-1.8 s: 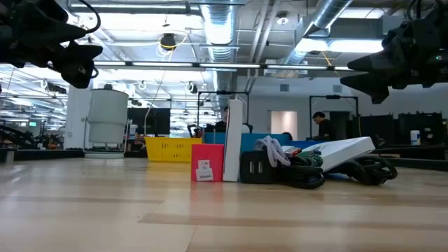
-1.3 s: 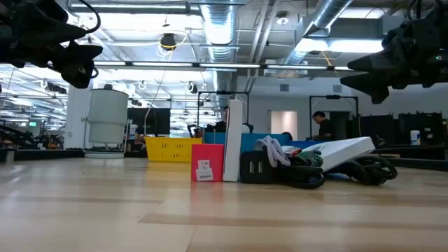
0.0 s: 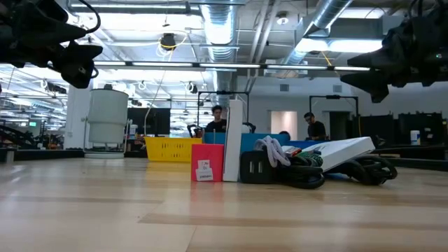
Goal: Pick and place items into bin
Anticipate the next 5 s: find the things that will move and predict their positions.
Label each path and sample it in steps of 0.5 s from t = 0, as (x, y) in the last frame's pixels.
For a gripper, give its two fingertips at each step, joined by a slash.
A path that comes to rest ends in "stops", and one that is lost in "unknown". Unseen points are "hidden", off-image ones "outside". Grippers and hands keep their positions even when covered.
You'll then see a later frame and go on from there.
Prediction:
robot's right gripper: (347, 64)/(340, 78) (343, 72)/(343, 96) (350, 113)/(358, 138) (355, 112)/(362, 138) (363, 117)/(373, 144) (355, 119)/(366, 146) (345, 125)/(359, 152) (339, 129)/(354, 155) (331, 128)/(347, 154) (328, 127)/(343, 153) (326, 129)/(342, 154)

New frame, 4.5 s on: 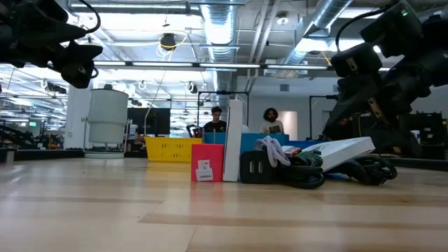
flat white box: (335, 154) (335, 154) (335, 154) (333, 153) (332, 153) (328, 154) (320, 160) (321, 160) (314, 146) (269, 76) (248, 100)
flat white box: (233, 141) (233, 141) (233, 141) (233, 141) (233, 141) (230, 141) (220, 141) stops
pink wall charger: (207, 162) (207, 162) (207, 162) (207, 162) (207, 162) (203, 162) (191, 161) stops
black wall charger: (258, 167) (258, 167) (258, 167) (258, 167) (258, 167) (253, 167) (236, 167) stops
coiled white cable: (273, 151) (273, 151) (273, 151) (273, 151) (273, 151) (269, 152) (255, 153) stops
bundled black cable: (299, 174) (299, 174) (299, 174) (299, 174) (299, 174) (295, 174) (285, 174) stops
green braided cable: (307, 162) (307, 162) (307, 162) (307, 162) (307, 162) (303, 163) (293, 163) (293, 163) (295, 168) stops
robot's right gripper: (328, 127)/(343, 153) (326, 129)/(342, 154) (327, 126)/(343, 152) (327, 127)/(343, 153) (330, 131)/(341, 149) (333, 147)/(341, 159) (327, 151)/(332, 158) (330, 153)/(333, 158) (330, 135)/(333, 139) (282, 74)/(283, 79) (260, 101)/(262, 104)

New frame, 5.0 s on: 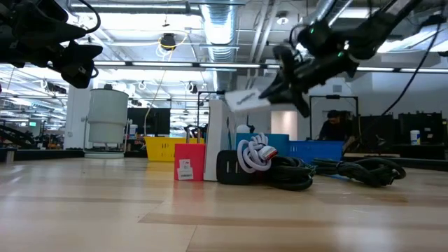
flat white box: (248, 100) (253, 118) (258, 133) hidden hidden hidden hidden hidden hidden hidden hidden
robot's left gripper: (100, 49)/(85, 34) (100, 49)/(85, 34) (100, 49)/(85, 34) (100, 49)/(85, 34) (100, 49)/(85, 34) (100, 49)/(85, 34) (100, 49)/(85, 34) (100, 48)/(85, 35) (104, 49)/(90, 37) (111, 8)/outside outside
robot's right gripper: (260, 101)/(262, 104) (262, 125)/(264, 129) (260, 122)/(265, 129) (248, 90)/(252, 102) (265, 70)/(259, 67) (288, 81)/(273, 74) (289, 67)/(277, 57) (315, 60)/(306, 54) (307, 4)/(305, 6) (301, 15)/(299, 18) (303, 31)/(302, 33)

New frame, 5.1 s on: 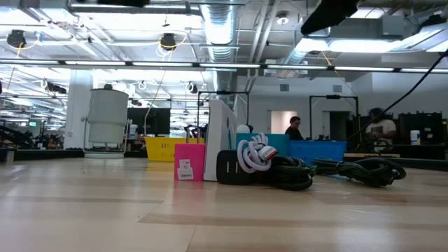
robot's left gripper: (153, 5)/(149, 8) (190, 44)/(178, 49) (202, 63)/(185, 65) (215, 75)/(195, 79) (224, 80)/(205, 85) (233, 69)/(212, 76) (228, 85)/(206, 92) (243, 79)/(222, 88) (253, 64)/(235, 73) (268, 53)/(250, 62) (255, 69)/(235, 76)
robot's right gripper: (303, 31)/(302, 33) (303, 32)/(303, 34) (309, 39)/(308, 40) (329, 54)/(326, 54) (339, 54)/(335, 54) (343, 53)/(339, 54) (345, 54)/(341, 55) (346, 54)/(341, 55) (346, 54)/(341, 55) (351, 56)/(345, 57) (355, 56)/(349, 58)

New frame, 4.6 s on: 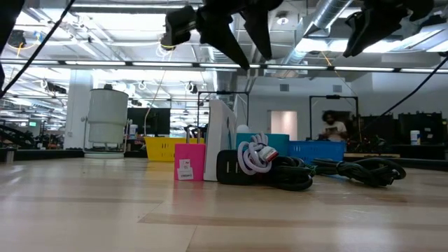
robot's left gripper: (268, 58)/(250, 67) (251, 72)/(230, 78) (241, 90)/(218, 95) (234, 95)/(212, 99) (232, 104)/(208, 108) (238, 103)/(215, 108) (238, 105)/(215, 110) (239, 110)/(216, 115) (241, 109)/(217, 114) (241, 109)/(217, 114) (240, 117)/(216, 122)

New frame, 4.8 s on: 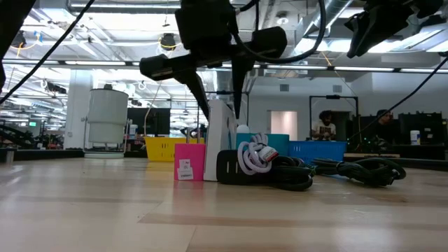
flat white box: (220, 141) (222, 141) (224, 141) (229, 140) (274, 74) (273, 40) (243, 56) (235, 72) (239, 83) (243, 88) (246, 93)
coiled white cable: (256, 155) (262, 156) (267, 157) (267, 157) (260, 160) stops
bundled black cable: (285, 174) (290, 174) (296, 174) stops
robot's left gripper: (236, 117)/(213, 122) (239, 117)/(218, 122) (232, 119)/(225, 121) (235, 113)/(230, 114) (266, 60)/(262, 62) (259, 35)/(257, 36) (229, 53)/(229, 54) (226, 66)/(227, 67) (232, 82)/(232, 84) (233, 90)/(233, 92) (238, 88)/(239, 90)

